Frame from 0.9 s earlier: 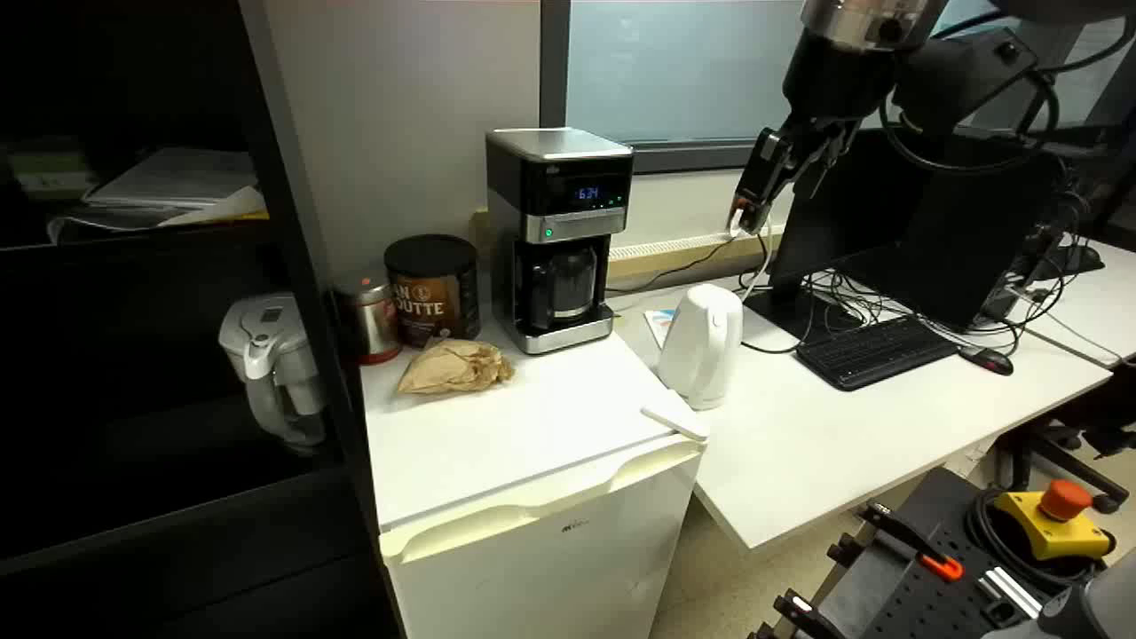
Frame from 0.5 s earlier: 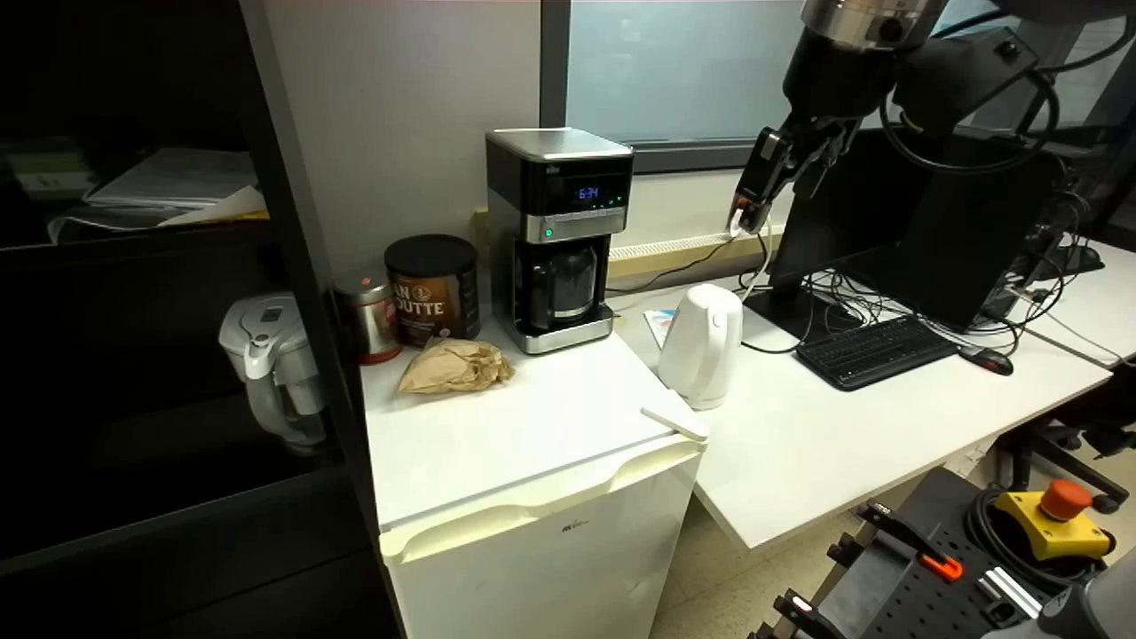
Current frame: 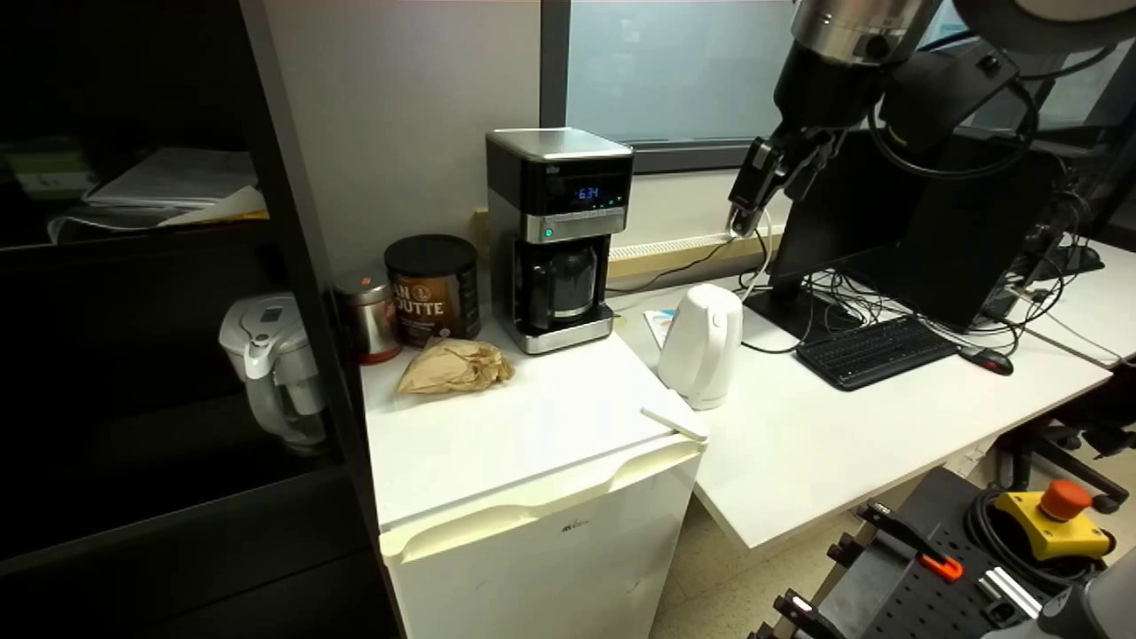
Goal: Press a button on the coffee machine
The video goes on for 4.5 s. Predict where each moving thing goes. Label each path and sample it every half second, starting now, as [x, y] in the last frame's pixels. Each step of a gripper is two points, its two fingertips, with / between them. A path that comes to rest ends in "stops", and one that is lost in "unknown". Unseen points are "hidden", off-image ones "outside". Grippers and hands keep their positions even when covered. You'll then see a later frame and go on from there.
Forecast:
gripper: [789, 195]/[741, 230] [745, 201]/[706, 239] [704, 205]/[689, 222] [676, 214]/[675, 215] [652, 209]/[652, 209] [629, 219]/[628, 219] [616, 218]/[615, 218] [614, 222]/[614, 222] [611, 214]/[610, 214] [622, 207]/[622, 208]

